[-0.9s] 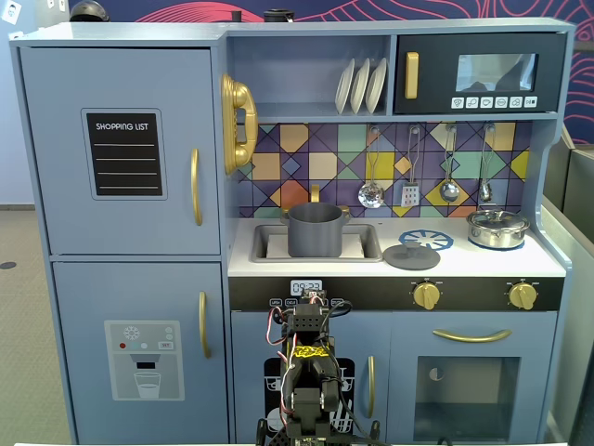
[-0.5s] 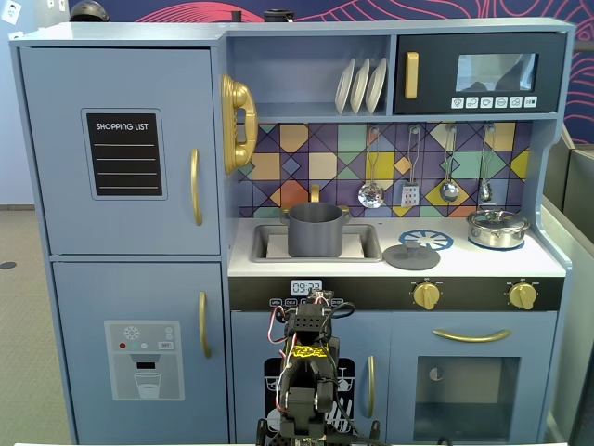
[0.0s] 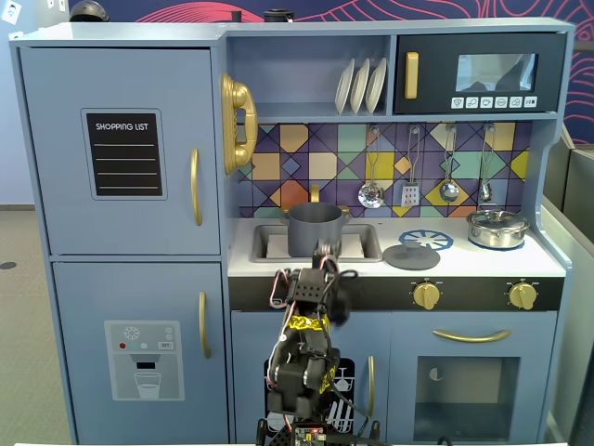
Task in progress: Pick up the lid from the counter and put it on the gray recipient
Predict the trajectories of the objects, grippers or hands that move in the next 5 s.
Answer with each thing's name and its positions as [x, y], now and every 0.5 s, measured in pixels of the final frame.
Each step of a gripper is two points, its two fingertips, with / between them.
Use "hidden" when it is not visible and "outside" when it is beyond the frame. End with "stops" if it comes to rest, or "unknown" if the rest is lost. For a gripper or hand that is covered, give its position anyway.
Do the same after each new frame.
gray pot lid: [411, 256] [411, 256] [411, 256] [411, 256] [411, 256] [414, 256] [416, 256] [410, 246] [364, 216] [326, 203] [320, 207]
black robot gripper: [329, 294]/[342, 296] [375, 254]/[394, 260] [395, 256]/[414, 261] [401, 249]/[421, 254] [406, 247]/[426, 253] [408, 246]/[425, 251] [411, 246]/[423, 248] [403, 236]/[414, 237] [359, 206]/[370, 208] [321, 192]/[332, 193] [314, 197]/[325, 197]

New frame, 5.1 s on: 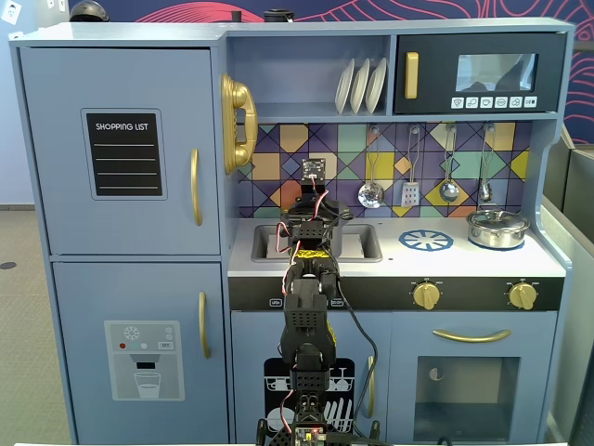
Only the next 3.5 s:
black robot gripper: [313, 198]/[324, 198] [310, 199]/[321, 199] [308, 203]/[327, 202] [310, 244]/[325, 244] [311, 286]/[324, 286] [312, 304]/[322, 304] [312, 322]/[321, 322] [313, 333]/[320, 333]

